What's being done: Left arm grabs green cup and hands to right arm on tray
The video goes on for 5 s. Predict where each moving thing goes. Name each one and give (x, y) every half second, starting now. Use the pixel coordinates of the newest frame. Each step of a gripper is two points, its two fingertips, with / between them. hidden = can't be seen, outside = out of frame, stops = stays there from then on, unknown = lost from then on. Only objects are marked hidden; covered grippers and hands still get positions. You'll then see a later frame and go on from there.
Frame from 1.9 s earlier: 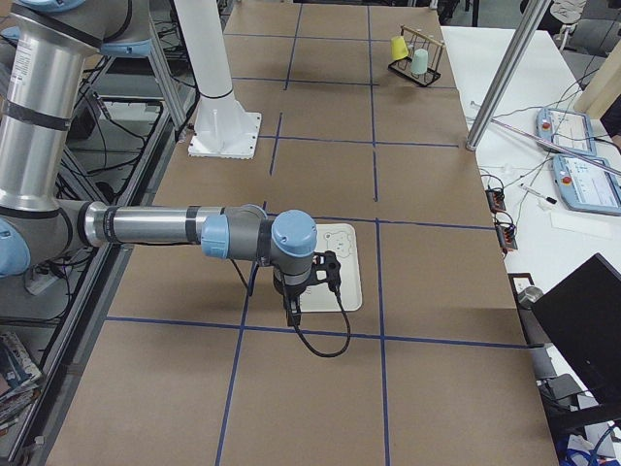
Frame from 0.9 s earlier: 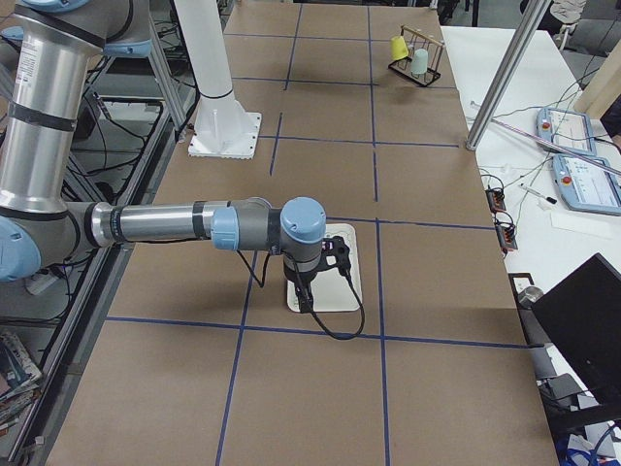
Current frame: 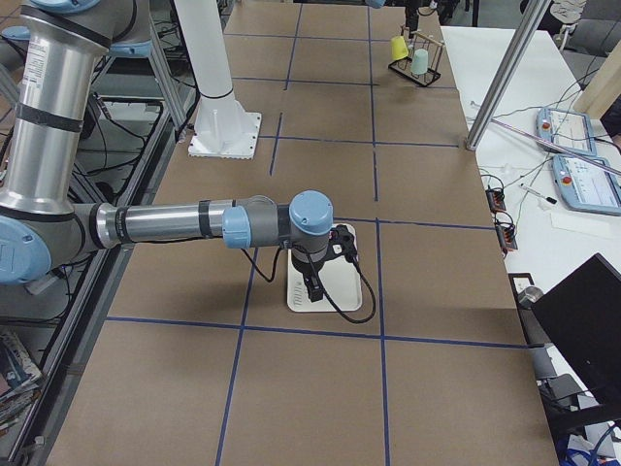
pale green cup: (419, 61) (419, 61) (419, 61) (420, 60) (420, 58) (421, 56) (416, 48) (396, 68) (376, 85) (363, 81) (350, 78)
robot's left gripper: (405, 32)/(409, 42) (422, 43)/(426, 55) (421, 52)/(425, 63) (417, 55)/(421, 67) (415, 57)/(418, 68) (418, 53)/(421, 60) (416, 34)/(420, 40) (390, 58)/(394, 64) (371, 87)/(376, 89) (354, 96)/(359, 90) (345, 87)/(350, 76)
robot's right gripper: (302, 265)/(312, 296) (302, 262)/(312, 293) (301, 263)/(311, 293) (301, 265)/(311, 296) (302, 266)/(312, 296) (303, 265)/(313, 295) (303, 261)/(314, 291) (321, 234)/(331, 262) (340, 190)/(348, 217) (338, 136)/(343, 163) (331, 95)/(331, 122)

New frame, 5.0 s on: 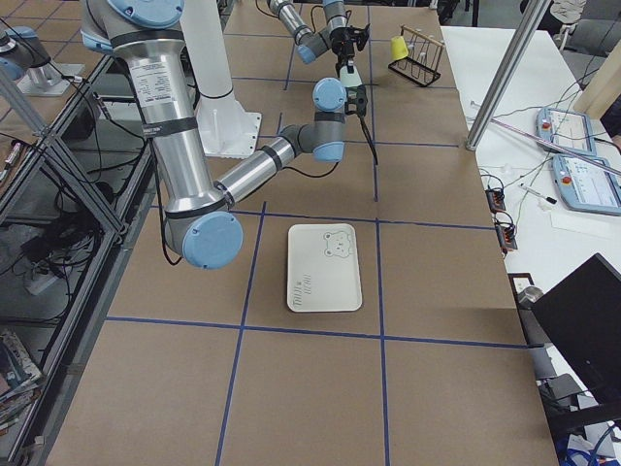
pale green cup: (350, 78) (335, 72) (326, 67) (319, 63) (312, 59) (310, 58) (309, 58) (308, 58) (306, 60) (304, 61) (315, 89)
robot's left gripper: (345, 87)/(350, 76) (328, 81)/(336, 67) (310, 73)/(317, 58) (302, 68)/(310, 52) (302, 68)/(310, 52) (297, 70)/(306, 55) (297, 70)/(306, 54) (298, 70)/(306, 54) (298, 71)/(309, 51) (301, 70)/(313, 48) (326, 71)/(336, 50)
robot's right gripper: (331, 95)/(332, 123) (316, 67)/(316, 95) (312, 52)/(312, 79) (310, 47)/(310, 74) (304, 42)/(303, 69) (302, 39)/(302, 66) (302, 39)/(302, 65) (301, 46)/(301, 57) (300, 51)/(300, 53) (300, 53)/(300, 54) (299, 80)/(299, 81)

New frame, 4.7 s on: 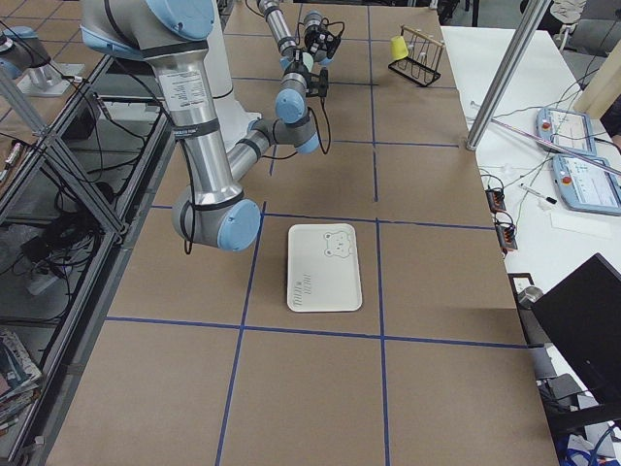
pale green cup: (304, 62) (322, 106) (340, 151) (357, 194) (356, 217) (355, 239) (346, 249) (334, 253) (323, 257) stops
robot's left gripper: (309, 69)/(320, 47) (339, 71)/(348, 52) (360, 75)/(367, 63) (372, 66)/(378, 64) (370, 53)/(374, 57) (370, 34)/(372, 42) (364, 28)/(366, 36) stops
robot's right gripper: (300, 60)/(300, 61) (305, 94)/(305, 95) (340, 144)/(340, 145) (362, 185)/(361, 187) (370, 217)/(370, 219) (359, 233)/(359, 234) (334, 243)/(334, 244) (321, 244)/(321, 245) (319, 249)/(320, 250) (320, 250)/(321, 251) (326, 233)/(332, 248)

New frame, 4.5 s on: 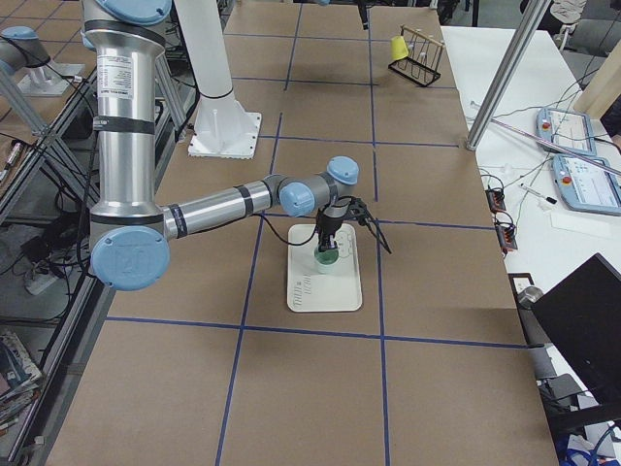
robot's left gripper: (362, 26)/(364, 34) (360, 23)/(363, 31) (359, 10)/(360, 18) outside/(354, 6) outside outside stops
robot's right gripper: (321, 249)/(322, 252) (327, 230)/(333, 247) (330, 227)/(336, 254) (326, 248)/(331, 277) (310, 263)/(315, 293) (311, 260)/(315, 290) (313, 258)/(318, 288) stops

